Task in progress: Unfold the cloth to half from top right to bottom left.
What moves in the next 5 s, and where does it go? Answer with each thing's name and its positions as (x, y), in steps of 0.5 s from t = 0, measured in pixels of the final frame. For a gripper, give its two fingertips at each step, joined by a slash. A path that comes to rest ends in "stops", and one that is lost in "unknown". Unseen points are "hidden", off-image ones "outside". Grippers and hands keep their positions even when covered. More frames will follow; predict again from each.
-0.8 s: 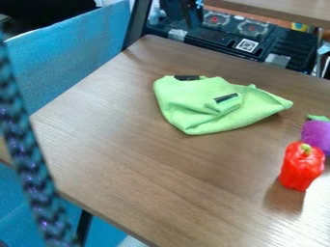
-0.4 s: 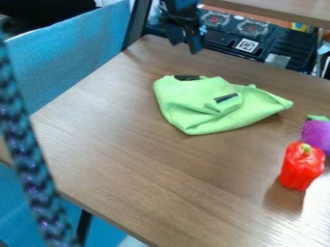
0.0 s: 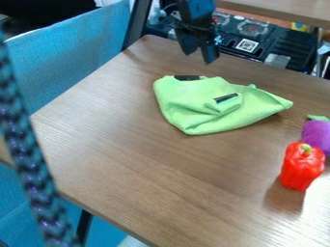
green cloth: (214, 104) (214, 104) (214, 104) (214, 104) (214, 104) (215, 104) (216, 105) (212, 104) (207, 106) (186, 106) (159, 108)
black robot gripper: (189, 55)/(209, 64) (202, 68)/(223, 78) (215, 86)/(235, 96) (217, 95)/(236, 107) (218, 100)/(235, 111) (219, 98)/(230, 105) (220, 96)/(225, 99) (198, 84)/(202, 87) (169, 85)/(171, 88) (121, 79)/(122, 82) (87, 77)/(86, 80)

